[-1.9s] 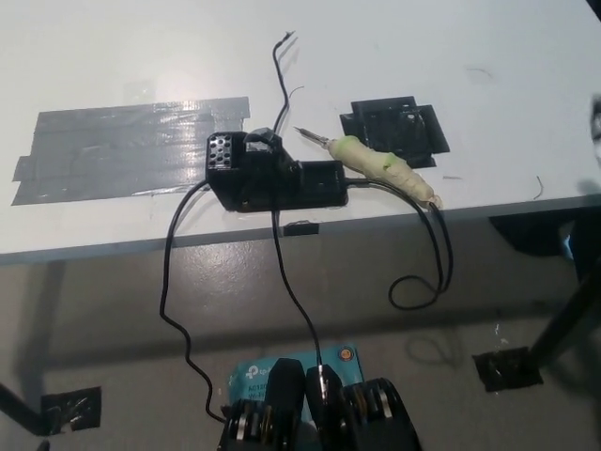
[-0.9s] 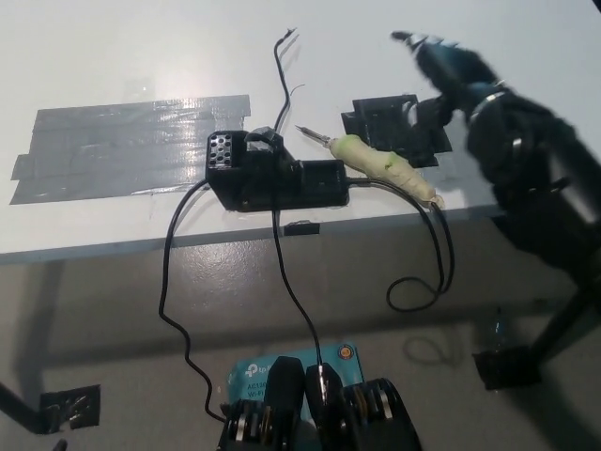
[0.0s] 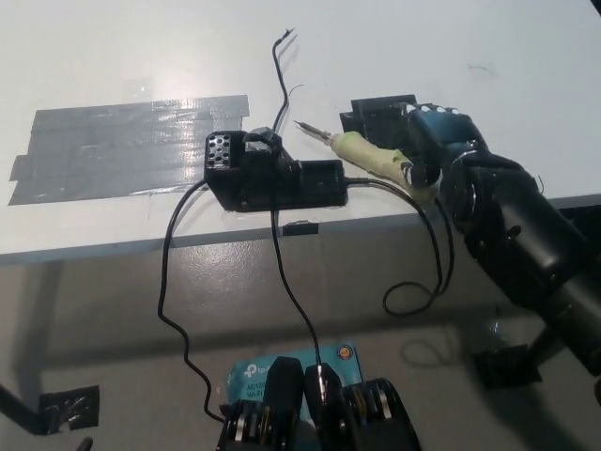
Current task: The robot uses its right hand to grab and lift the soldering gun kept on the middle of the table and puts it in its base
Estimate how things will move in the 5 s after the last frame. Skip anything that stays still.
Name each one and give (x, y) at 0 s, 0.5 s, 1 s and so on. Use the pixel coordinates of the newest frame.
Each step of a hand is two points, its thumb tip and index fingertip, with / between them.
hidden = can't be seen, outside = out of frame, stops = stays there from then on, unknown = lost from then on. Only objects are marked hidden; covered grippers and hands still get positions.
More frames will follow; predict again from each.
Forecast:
right robot hand: (407, 170)/(401, 117) (405, 171)/(403, 127) (405, 169)/(409, 127) (411, 146)/(405, 91) (399, 135)/(384, 55) (387, 172)/(380, 90) (393, 199)/(393, 127) (388, 199)/(396, 133) (382, 199)/(387, 138) (382, 200)/(385, 143) (387, 198)/(388, 146)
left robot hand: (106, 449)/(89, 439) (111, 449)/(94, 439) (114, 449)/(97, 439) (115, 449)/(98, 439) (118, 449)/(101, 440) (126, 449)/(109, 438) (136, 449)/(118, 435) (143, 449)/(125, 434) (146, 449)/(128, 433) (147, 449)/(129, 435) (148, 449)/(130, 439)

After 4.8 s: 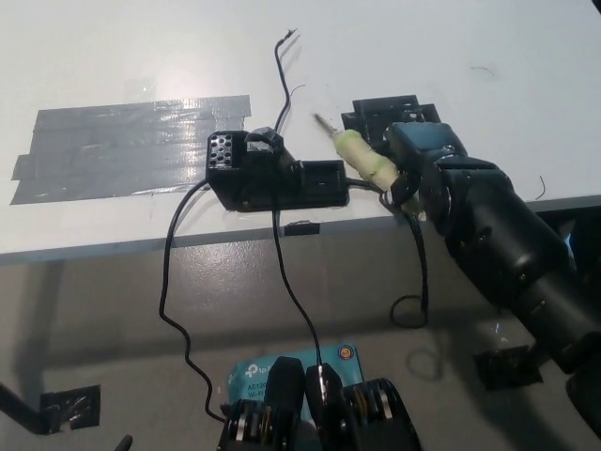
soldering iron with pale green taped handle: (374, 167) (373, 165) (387, 91) (374, 60) (392, 66) (393, 78) (378, 94) (363, 103) (367, 110) (373, 123) (372, 124)
right robot hand: (385, 200)/(387, 145) (391, 195)/(390, 148) (415, 115)/(402, 77) (406, 79)/(393, 41) (428, 81)/(411, 48) (433, 90)/(413, 58) (424, 105)/(397, 73) (410, 113)/(380, 82) (413, 120)/(383, 89) (417, 132)/(388, 101) (415, 133)/(387, 103)
left robot hand: (147, 449)/(130, 437) (148, 449)/(131, 442) (144, 449)/(126, 445) outside outside outside outside outside (139, 449)/(121, 446) stops

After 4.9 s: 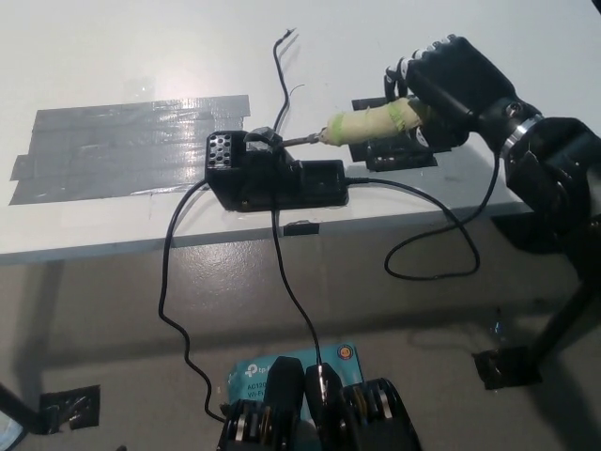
soldering iron with pale green taped handle: (376, 122) (359, 130) (349, 134) (332, 124) (309, 117) (339, 142) (370, 127) (378, 95) (376, 83) (368, 95) (374, 97)
right robot hand: (420, 132)/(391, 101) (397, 141)/(370, 109) (385, 152)/(361, 117) (366, 138)/(344, 103) (343, 126)/(318, 96) (372, 147)/(347, 115) (400, 141)/(381, 107) (403, 117)/(392, 81) (401, 107)/(389, 70) (395, 114)/(379, 79) (402, 116)/(385, 80)
left robot hand: (142, 449)/(123, 446) (147, 449)/(129, 447) (151, 449)/(132, 445) (157, 449)/(138, 441) (165, 449)/(145, 431) (167, 449)/(147, 429) (166, 449)/(147, 431) (165, 449)/(145, 435) (164, 449)/(145, 435) (167, 449)/(147, 431) (169, 449)/(149, 427)

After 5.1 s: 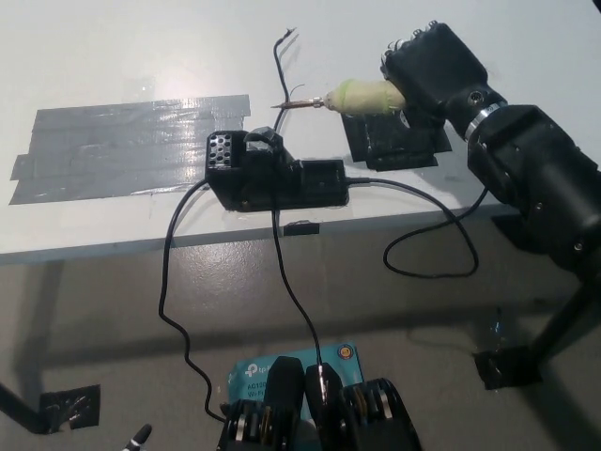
soldering iron with pale green taped handle: (376, 97) (373, 122) (374, 128) (367, 123) (357, 128) (344, 127) (330, 125) (333, 130) (339, 131) (330, 125) (327, 132)
right robot hand: (404, 116)/(387, 80) (401, 141)/(382, 104) (402, 146)/(382, 110) (396, 142)/(375, 106) (387, 147)/(365, 111) (374, 146)/(351, 110) (359, 143)/(336, 108) (362, 149)/(337, 115) (367, 151)/(343, 117) (357, 143)/(333, 109) (354, 149)/(329, 117)
left robot hand: (169, 449)/(149, 427) (171, 449)/(151, 426) (172, 449)/(152, 424) (173, 449)/(153, 421) (174, 449)/(153, 419) (176, 449)/(154, 415) (179, 449)/(155, 414) (181, 449)/(157, 412) (184, 447)/(161, 409) (189, 443)/(167, 406) (191, 438)/(169, 404)

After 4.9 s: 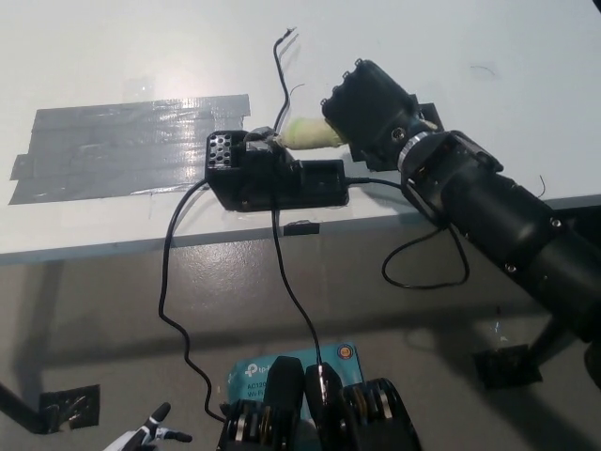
soldering iron with pale green taped handle: (328, 133) (324, 130) (323, 120) (328, 108) (346, 117) (356, 125) (358, 116) (356, 124) (358, 136) (352, 131) (346, 132)
right robot hand: (355, 149)/(330, 117) (351, 147)/(326, 116) (350, 137)/(326, 106) (356, 126)/(332, 93) (374, 137)/(351, 106) (384, 145)/(361, 113) (389, 137)/(367, 105) (388, 144)/(364, 112) (388, 155)/(362, 123) (381, 150)/(357, 118) (373, 152)/(347, 121)

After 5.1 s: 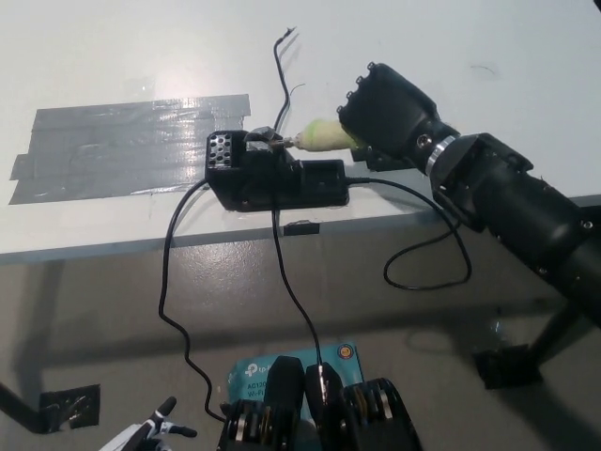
soldering iron with pale green taped handle: (345, 133) (352, 134) (343, 132) (336, 133) (325, 133) (323, 134) (327, 133) (342, 129) (345, 128) (343, 128) (336, 130)
right robot hand: (372, 153)/(346, 122) (378, 154)/(351, 124) (368, 150)/(341, 120) (361, 150)/(332, 120) (348, 151)/(318, 120) (343, 152)/(310, 117) (328, 158)/(279, 104) (288, 177)/(224, 108) (271, 170)/(202, 76) (266, 163)/(193, 51) outside
left robot hand: (195, 434)/(175, 399) (197, 429)/(177, 394) (200, 428)/(180, 393) (201, 429)/(182, 393) (205, 430)/(187, 395) (207, 431)/(190, 395) (206, 433)/(189, 398) (203, 439)/(186, 403) (198, 448)/(182, 413) (190, 449)/(173, 423) (177, 449)/(158, 431)

